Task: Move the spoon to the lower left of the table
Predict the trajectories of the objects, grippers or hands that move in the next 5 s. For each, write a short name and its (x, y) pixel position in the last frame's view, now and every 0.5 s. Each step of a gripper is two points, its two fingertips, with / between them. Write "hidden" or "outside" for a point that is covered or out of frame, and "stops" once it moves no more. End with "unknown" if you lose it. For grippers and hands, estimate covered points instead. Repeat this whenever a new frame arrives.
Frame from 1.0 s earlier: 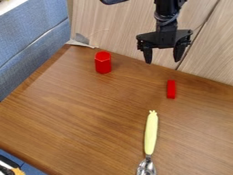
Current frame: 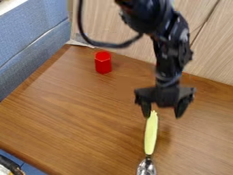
spoon with yellow handle: (150, 144) (153, 144) (158, 144) (159, 143) (144, 132) (104, 110) (73, 107) (54, 112) (40, 118) (35, 124) (31, 122)
black robot gripper: (147, 118)/(178, 118) (143, 127)/(172, 129) (145, 131)/(167, 132) (148, 128)/(164, 128) (134, 117)/(150, 117) (96, 100)/(111, 99) (66, 98)/(80, 96) (47, 103)/(62, 101) (33, 106)/(56, 101) (31, 107)/(57, 101) (36, 96)/(63, 90)

